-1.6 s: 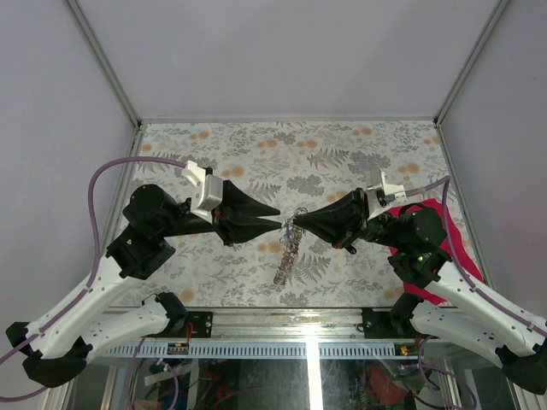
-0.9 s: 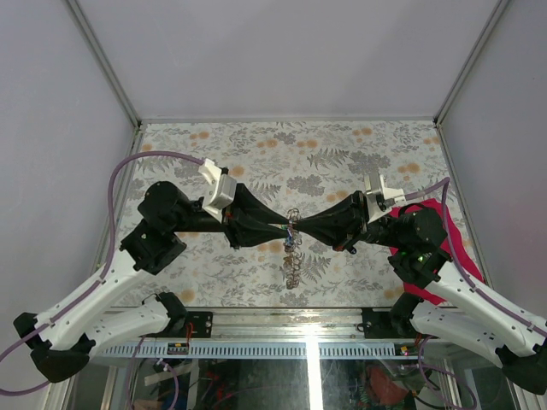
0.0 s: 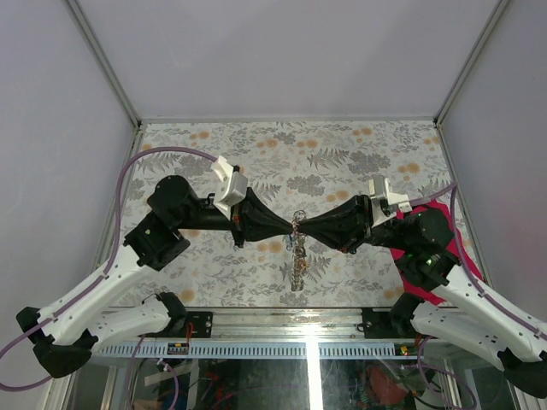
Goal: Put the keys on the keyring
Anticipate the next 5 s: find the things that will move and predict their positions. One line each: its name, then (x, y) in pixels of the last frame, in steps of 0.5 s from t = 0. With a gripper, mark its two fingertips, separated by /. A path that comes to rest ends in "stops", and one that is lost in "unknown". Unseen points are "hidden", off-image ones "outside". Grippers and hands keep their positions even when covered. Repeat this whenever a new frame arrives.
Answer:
large metal keyring with tagged keys: (298, 250) (292, 253) (287, 256) (283, 261) (284, 266) (286, 266) (291, 263) (291, 261) (290, 259) (292, 252) (295, 254)
robot's left gripper: (294, 226)/(294, 227) (284, 220)/(284, 220) (278, 245)/(278, 245) (278, 243)/(278, 243) (279, 244)/(279, 244) (278, 239)/(279, 244) (282, 238)/(282, 248) (285, 245)/(285, 245) (288, 242)/(288, 242) (293, 232)/(293, 238) (292, 222)/(294, 235)
robot's right gripper: (298, 226)/(299, 223) (310, 227)/(312, 216) (293, 238)/(293, 227) (286, 244)/(285, 233) (281, 244)/(280, 240) (282, 242)/(282, 242) (286, 245)/(286, 245) (289, 244)/(289, 244) (291, 237)/(291, 237) (295, 228)/(295, 228) (297, 230)/(297, 230)

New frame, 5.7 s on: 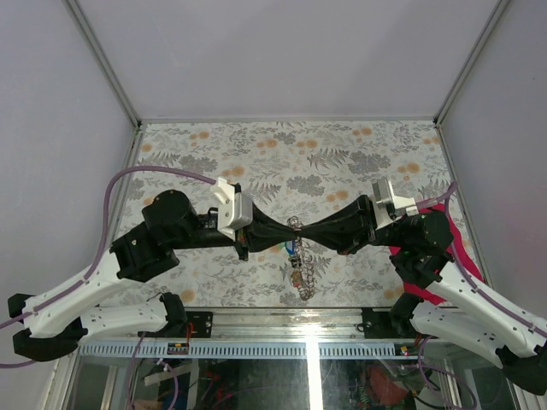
large metal keyring with tagged keys: (301, 257) (292, 251) (283, 261) (282, 263) (283, 261) (286, 259) (288, 259) (289, 262) (291, 262) (293, 259) (297, 256)
robot's left gripper: (299, 234)/(299, 234) (291, 234)/(291, 235) (282, 241)/(282, 241) (281, 243)/(281, 243) (281, 242)/(281, 242) (277, 235)/(278, 242) (279, 231)/(281, 242) (284, 235)/(284, 247) (286, 244)/(286, 247) (287, 243)/(287, 243) (294, 243)/(294, 243)
robot's right gripper: (298, 230)/(298, 230) (308, 236)/(307, 226) (292, 242)/(291, 232) (285, 242)/(284, 233) (283, 240)/(283, 237) (284, 235)/(284, 235) (289, 236)/(289, 236) (289, 239)/(289, 239) (292, 239)/(292, 239) (293, 237)/(293, 237) (296, 229)/(296, 229)

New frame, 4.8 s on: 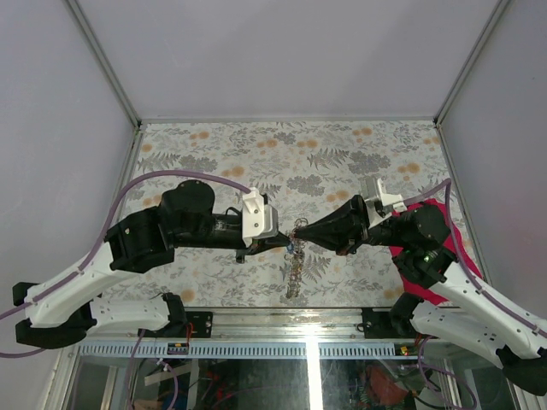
robot's left gripper: (292, 243)/(292, 243) (297, 231)/(297, 239) (301, 228)/(302, 236) (301, 234)/(301, 234) (288, 236)/(288, 236) (283, 240)/(283, 240) (282, 241)/(282, 241) (282, 239)/(282, 241) (276, 235)/(277, 245) (285, 233)/(286, 242) (288, 229)/(289, 236)
robot's right gripper: (295, 231)/(295, 231) (302, 223)/(302, 223) (301, 223)/(301, 223) (301, 225)/(301, 225) (305, 230)/(305, 222) (292, 240)/(291, 231) (286, 242)/(285, 233) (284, 238)/(284, 238) (288, 240)/(288, 240) (296, 236)/(296, 236) (295, 230)/(295, 230)

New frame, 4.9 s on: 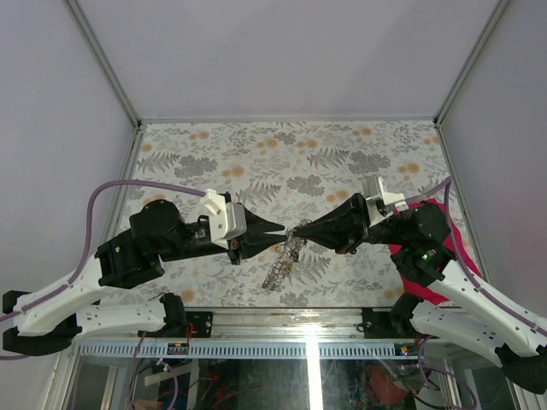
large metal keyring with tagged keys: (287, 255) (295, 255) (301, 256) (303, 255) (305, 255) (306, 255) (304, 257) (302, 256) (299, 260) (286, 248) (296, 238)
robot's left gripper: (288, 231)/(289, 237) (291, 227)/(292, 233) (297, 230)/(298, 236) (296, 230)/(297, 237) (297, 232)/(298, 241) (301, 233)/(301, 239) (304, 237)/(304, 237) (300, 236)/(300, 236) (291, 243)/(291, 243) (274, 236)/(274, 236) (283, 221)/(283, 221)
robot's right gripper: (295, 230)/(295, 230) (298, 228)/(298, 228) (300, 228)/(300, 228) (302, 229)/(302, 229) (302, 229)/(302, 229) (302, 229)/(302, 229) (302, 230)/(302, 230) (307, 234)/(307, 227) (309, 234)/(311, 225) (318, 237)/(320, 227) (323, 234)/(327, 225)

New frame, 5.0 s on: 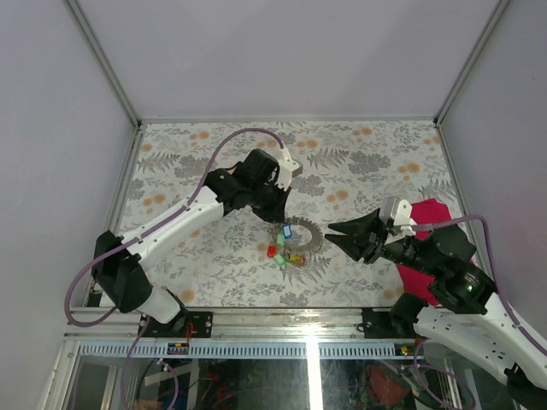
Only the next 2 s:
large metal keyring with tagged keys: (297, 237) (270, 204) (270, 209) stops
robot's left gripper: (282, 218)/(282, 218) (265, 198)/(265, 198) (258, 216)/(262, 217) (226, 187)/(253, 192) (187, 196)/(217, 193)
robot's right gripper: (324, 234)/(328, 225) (327, 232)/(331, 224) (327, 232)/(335, 218) (328, 222)/(355, 204) (350, 219)/(381, 209)

